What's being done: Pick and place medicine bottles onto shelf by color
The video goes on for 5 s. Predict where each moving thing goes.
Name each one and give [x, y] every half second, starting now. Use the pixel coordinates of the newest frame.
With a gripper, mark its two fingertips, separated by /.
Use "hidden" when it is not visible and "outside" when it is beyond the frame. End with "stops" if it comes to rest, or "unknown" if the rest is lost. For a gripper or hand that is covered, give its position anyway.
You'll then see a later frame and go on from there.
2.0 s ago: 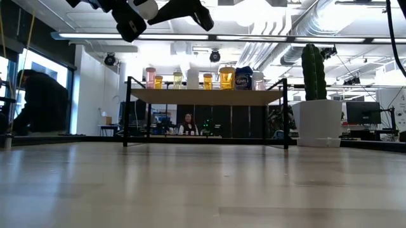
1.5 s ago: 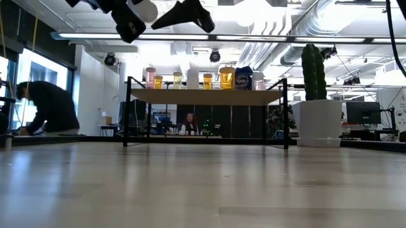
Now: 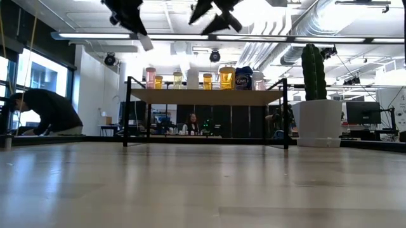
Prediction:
small white medicine bottle: [145, 41] [149, 60] [152, 74] hidden hidden hidden hidden hidden hidden hidden hidden
robot's left gripper: [143, 35]/[146, 34] [150, 63]/[153, 62] [154, 75]/[157, 74] [155, 77]/[159, 76] [155, 83]/[159, 81] [154, 83]/[159, 81] [156, 71]/[162, 69] [158, 40]/[163, 35] [148, 17]/[149, 3] [115, 25]/[108, 9] [107, 49]/[98, 34]
robot's right gripper: [188, 21]/[199, 32] [205, 43]/[215, 50] [213, 51]/[222, 57] [216, 54]/[224, 59] [216, 53]/[224, 59] [216, 53]/[224, 59] [216, 54]/[224, 59] [214, 52]/[223, 58] [191, 27]/[200, 36] [193, 3]/[201, 16] outside

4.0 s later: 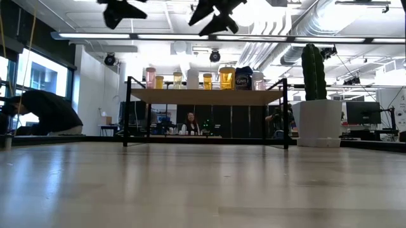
robot's left gripper: [148, 17]/[149, 3] [115, 25]/[108, 9] [107, 49]/[98, 34] [106, 68]/[96, 54] stops
robot's right gripper: [191, 27]/[200, 36] [193, 3]/[201, 16] outside outside [315, 15]/[313, 31] [323, 40]/[318, 56] [321, 64]/[315, 80] stops

